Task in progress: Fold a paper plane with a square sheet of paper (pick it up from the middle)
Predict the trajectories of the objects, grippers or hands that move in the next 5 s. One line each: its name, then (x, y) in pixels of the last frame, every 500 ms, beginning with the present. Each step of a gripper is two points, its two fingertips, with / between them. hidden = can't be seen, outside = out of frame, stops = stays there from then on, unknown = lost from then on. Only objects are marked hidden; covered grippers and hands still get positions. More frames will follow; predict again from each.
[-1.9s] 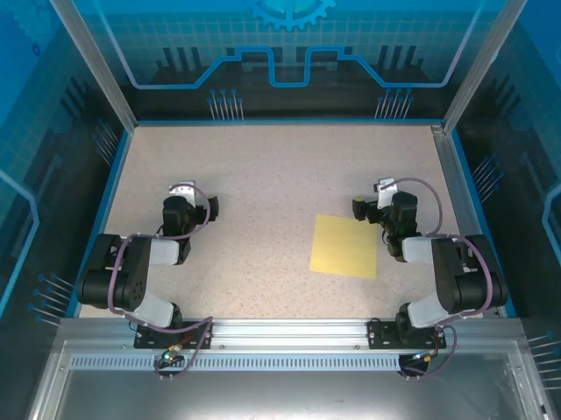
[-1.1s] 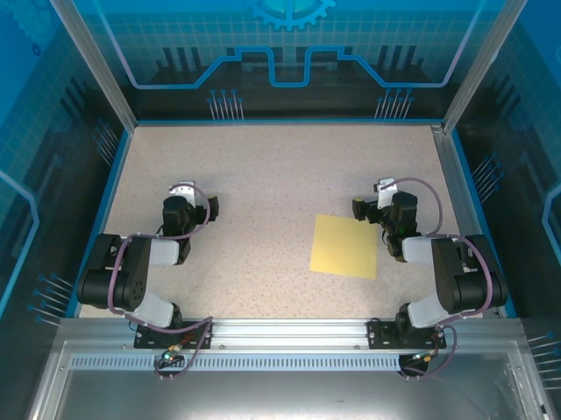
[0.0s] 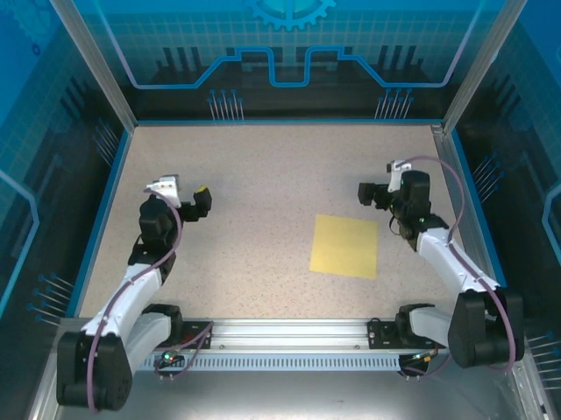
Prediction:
yellow square paper sheet: (344, 246) (342, 245) (340, 244) (337, 242) (326, 237) (314, 232) (309, 231) stops
robot's left gripper: (171, 189)/(202, 187) (180, 211)/(204, 199) (190, 221)/(212, 209) (193, 225)/(215, 213) (205, 230)/(225, 218) (218, 236)/(237, 225) (218, 234)/(238, 222) (207, 226)/(230, 214) (205, 226)/(229, 214) (204, 220)/(228, 208) (220, 220)/(241, 209)
robot's right gripper: (365, 185)/(395, 185) (328, 226)/(354, 229) (320, 239)/(348, 240) (312, 241)/(339, 241) (300, 236)/(328, 235) (305, 236)/(332, 235) (279, 231)/(305, 223) (253, 236)/(276, 233) (265, 254)/(288, 249) (284, 226)/(314, 221) (291, 233)/(321, 230)

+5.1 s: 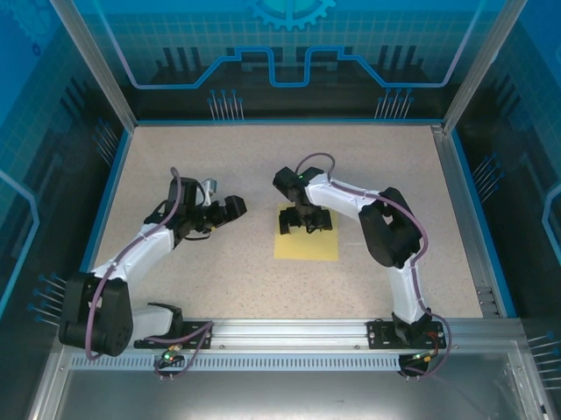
robot's left gripper: (224, 219)/(245, 208) (238, 224)/(260, 217) (238, 225)/(260, 218) (236, 225)/(258, 217) (238, 226)/(260, 219) (242, 227)/(265, 221) (266, 230)/(285, 226) (278, 232)/(293, 228) (279, 235)/(295, 231) stops
robot's right gripper: (290, 233)/(320, 230) (290, 232)/(319, 231) (291, 233)/(317, 233) (292, 233)/(316, 232) (296, 226)/(326, 227) (311, 225)/(340, 230) (313, 226)/(337, 233) (315, 221)/(338, 230) (319, 227)/(343, 235) (322, 228)/(342, 235) (324, 229)/(341, 235)

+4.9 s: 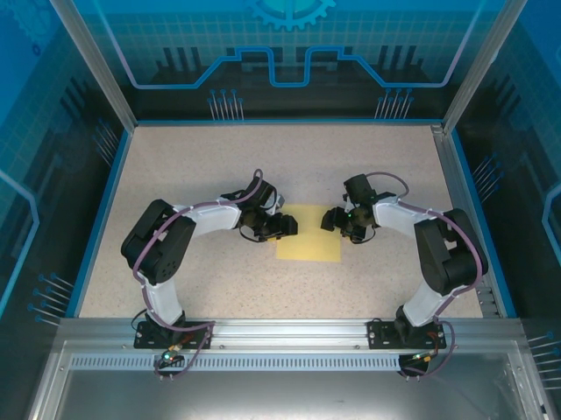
robot's left gripper: (280, 238)/(295, 234) (280, 239)/(295, 235) (280, 239)/(295, 236) (280, 239)/(296, 236) (280, 239)/(295, 236) (280, 239)/(296, 236) (282, 234)/(299, 231) (289, 228)/(307, 222) (293, 230)/(309, 221) (294, 229)/(310, 219) (297, 232)/(308, 225)
robot's right gripper: (324, 228)/(341, 235) (322, 229)/(339, 236) (321, 227)/(337, 236) (311, 224)/(326, 234) (308, 213)/(324, 224) (315, 213)/(329, 221) (311, 204)/(324, 213) (301, 201)/(314, 214) (300, 203)/(312, 218) stops

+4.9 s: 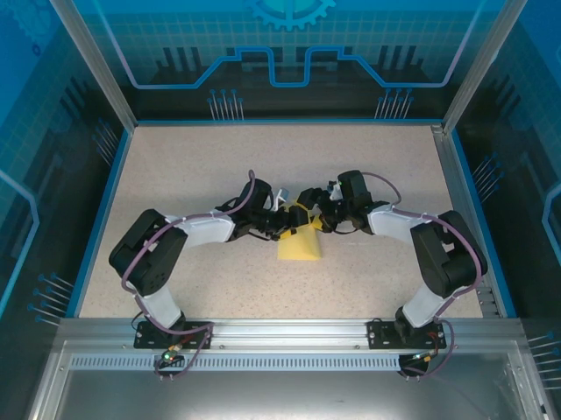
robot's left gripper: (296, 232)/(310, 223) (299, 233)/(306, 229) (304, 233)/(305, 233) (293, 227)/(294, 226) (287, 228)/(289, 227) (283, 234)/(285, 232) stops
robot's right gripper: (296, 203)/(308, 219) (297, 203)/(309, 220) (297, 203)/(309, 219) (306, 206)/(323, 219) (302, 212)/(319, 220) (297, 222)/(311, 228) (300, 233)/(308, 237) (299, 239)/(308, 244) (302, 226)/(317, 234) (299, 221)/(318, 228) (300, 227)/(308, 231)

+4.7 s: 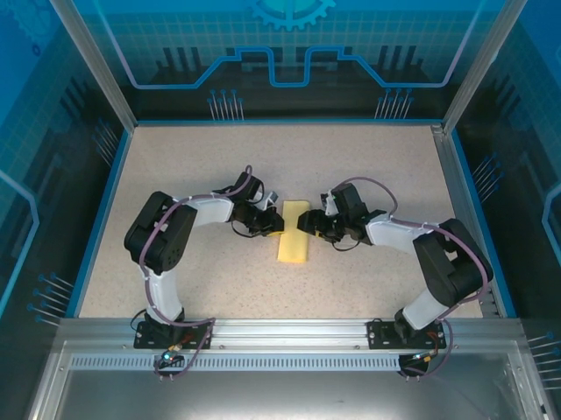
robot's right gripper: (298, 226)/(311, 232) (299, 225)/(307, 229) (295, 225)/(304, 229) (293, 225)/(300, 228) (291, 226)/(298, 230) (295, 231)/(302, 234) (297, 236)/(304, 240) (296, 237)/(303, 240) (296, 241)/(303, 245) (292, 244)/(298, 248) (292, 247)/(299, 251)

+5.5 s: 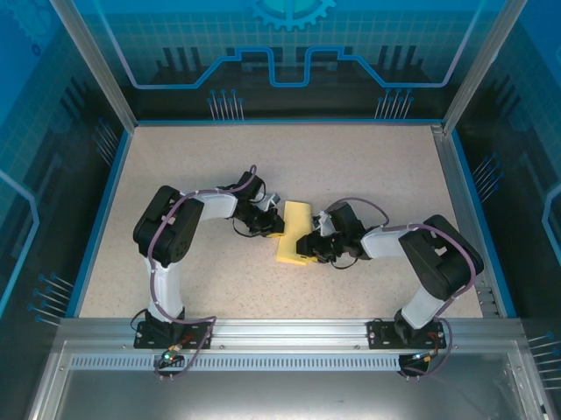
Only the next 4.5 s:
robot's right gripper: (295, 252)/(302, 255) (291, 253)/(298, 256) (292, 259)/(299, 262) (295, 215)/(301, 219) (301, 221)/(307, 225) (301, 225)/(307, 229) (301, 224)/(308, 228) (302, 222)/(310, 225) (300, 218)/(308, 222) (299, 213)/(306, 217)

